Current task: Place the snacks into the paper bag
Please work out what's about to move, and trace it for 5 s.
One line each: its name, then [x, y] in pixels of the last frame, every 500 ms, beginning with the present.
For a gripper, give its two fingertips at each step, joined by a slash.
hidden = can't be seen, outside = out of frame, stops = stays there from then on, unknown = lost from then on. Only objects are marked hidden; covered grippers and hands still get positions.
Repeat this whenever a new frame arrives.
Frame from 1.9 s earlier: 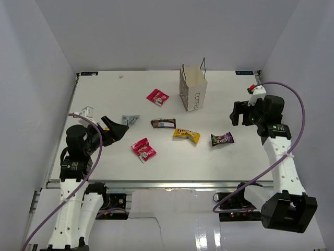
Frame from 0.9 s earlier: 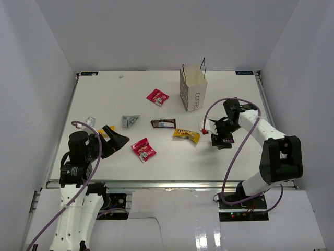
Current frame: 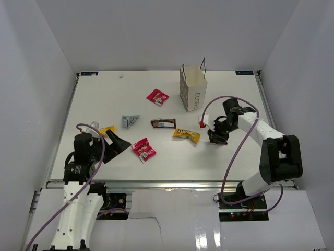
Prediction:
purple candy packet: [219, 140] [207, 141] [202, 141] [202, 142] [197, 123] [193, 78] hidden hidden hidden hidden hidden
red snack packet: [144, 150] [144, 150] [144, 150] [144, 150] [144, 150] [144, 150] [144, 150] [144, 150] [144, 150] [149, 149] [166, 112]
robot's left gripper: [118, 152]/[130, 143] [119, 150]/[131, 143] [121, 153]/[131, 145] [121, 153]/[131, 145] [121, 153]/[132, 145] [122, 152]/[132, 144] [122, 153]/[132, 144] [122, 157]/[132, 145] [130, 158]/[144, 150] [149, 149]/[150, 148] [163, 117]/[163, 117]
robot's right gripper: [213, 141]/[213, 138] [196, 102]/[197, 96] [203, 154]/[203, 139] [197, 147]/[199, 136] [194, 142]/[194, 140] [187, 63]/[188, 62] [185, 60]/[193, 55] [189, 80]/[199, 65] [203, 148]/[207, 134] [203, 150]/[207, 136] [203, 151]/[207, 137]

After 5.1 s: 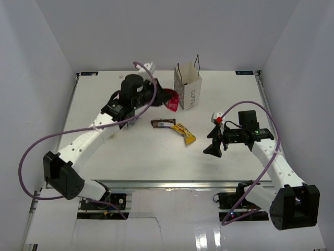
red snack packet: [171, 99] [195, 64] [195, 69] hidden hidden hidden hidden hidden hidden hidden hidden
yellow M&M's packet: [184, 133] [184, 133] [184, 133] [184, 133] [184, 133] [184, 132] [182, 112] [186, 52] [185, 60] [187, 79] [187, 79]
robot's left gripper: [170, 96]/[170, 96] [195, 59]/[195, 59] [189, 61]/[195, 63] [186, 57]/[199, 62] [141, 87]/[155, 93] [123, 140]/[134, 134] [127, 151]/[139, 139] [127, 151]/[139, 139] [128, 151]/[139, 139] [123, 142]/[133, 127] [103, 140]/[104, 125]
robot's right gripper: [203, 151]/[207, 137] [204, 150]/[208, 136] [205, 149]/[210, 135] [201, 149]/[206, 135] [175, 128]/[187, 119] [182, 133]/[184, 131] [178, 120]/[179, 118] [184, 45]/[185, 44] [181, 54]/[185, 51] [180, 62]/[190, 48] [195, 130]/[197, 114]

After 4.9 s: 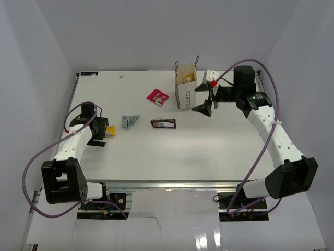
yellow snack packet: [101, 133] [99, 131] [106, 121] [156, 80] [183, 64] [186, 72] [188, 79] stops
brown snack bar: [163, 123] [163, 123] [163, 123] [163, 123] [163, 123] [163, 123] [163, 123] [163, 123] [164, 127] [164, 127] [178, 75]
robot's left gripper: [105, 142]/[107, 126] [102, 138]/[102, 130] [102, 128]/[103, 126] [159, 81]/[160, 81] [185, 57]/[187, 57] [180, 62]/[187, 63] [180, 53]/[194, 56] [124, 96]/[140, 99] [117, 138]/[130, 133] [122, 145]/[133, 134] [120, 137]/[129, 123]
robot's right gripper: [191, 108]/[194, 90] [201, 147]/[204, 131] [201, 147]/[203, 132] [201, 147]/[203, 132] [203, 146]/[205, 130] [204, 145]/[206, 130] [190, 146]/[189, 130] [166, 125]/[163, 109] [163, 128]/[163, 113] [164, 130]/[164, 128] [180, 65]/[181, 64]

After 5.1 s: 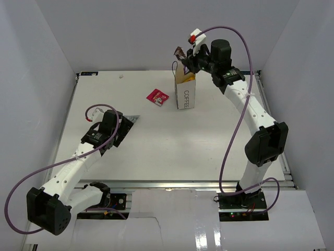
brown snack bar: [183, 60] [184, 56] [183, 64] [182, 71] [181, 77] [181, 77] hidden [181, 77] stops
silver-grey snack packet: [130, 121] [130, 121] [131, 120] [132, 119] [134, 117] [141, 101] [179, 75] [188, 58] hidden hidden hidden
robot's left gripper: [122, 137]/[131, 123] [123, 142]/[132, 129] [122, 143]/[131, 130] [124, 135]/[129, 121] [133, 123]/[134, 117] [139, 109]/[140, 108] [178, 78]/[178, 78] [186, 63]/[187, 62] [183, 66]/[188, 64] [185, 60]/[191, 57] [127, 74]/[145, 76]
robot's right gripper: [182, 61]/[183, 60] [182, 57]/[187, 55] [176, 63]/[190, 53] [194, 140]/[196, 123] [201, 154]/[203, 138] [201, 153]/[204, 137] [201, 151]/[205, 136] [202, 150]/[206, 135] [202, 151]/[206, 135] [201, 150]/[204, 134] [173, 131]/[174, 116]

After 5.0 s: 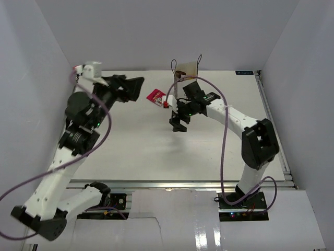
red snack packet: [158, 97] hidden hidden hidden [156, 97] [150, 116] [154, 106] [183, 57] [185, 52] [189, 61] [193, 71]
robot's left gripper: [127, 75]/[144, 76] [104, 129]/[117, 121] [107, 139]/[119, 129] [109, 139]/[121, 129] [111, 140]/[122, 129] [112, 140]/[123, 130] [117, 138]/[129, 129] [117, 138]/[128, 129] [117, 138]/[128, 129] [118, 138]/[129, 130] [120, 137]/[131, 130]
robot's right gripper: [173, 130]/[174, 116] [143, 103]/[154, 92] [153, 98]/[166, 91] [150, 102]/[164, 97] [156, 101]/[160, 99] [154, 114]/[155, 113] [160, 109]/[160, 108] [190, 60]/[191, 60] [190, 58]/[191, 58] [185, 61]/[193, 57] [184, 93]/[194, 79]

